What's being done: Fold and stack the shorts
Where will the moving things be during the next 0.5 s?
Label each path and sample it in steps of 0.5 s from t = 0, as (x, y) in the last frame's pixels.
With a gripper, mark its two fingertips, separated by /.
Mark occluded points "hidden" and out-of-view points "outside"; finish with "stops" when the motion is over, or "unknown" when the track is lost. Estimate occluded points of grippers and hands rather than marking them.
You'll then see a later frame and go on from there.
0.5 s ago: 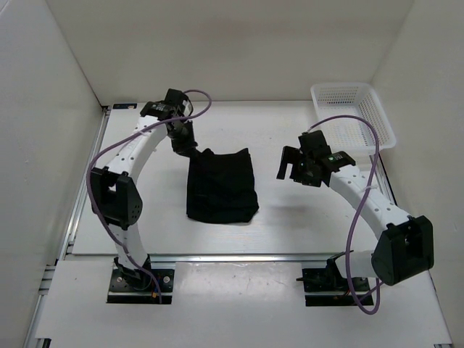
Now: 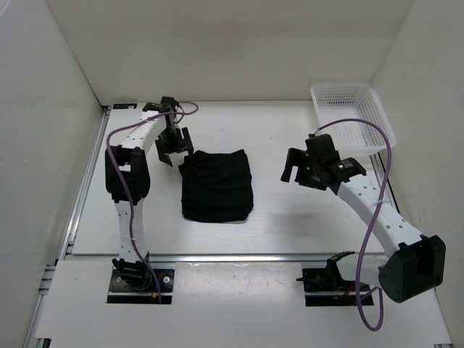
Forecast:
robot's left gripper: (173, 165)/(191, 159) (162, 160)/(181, 154)

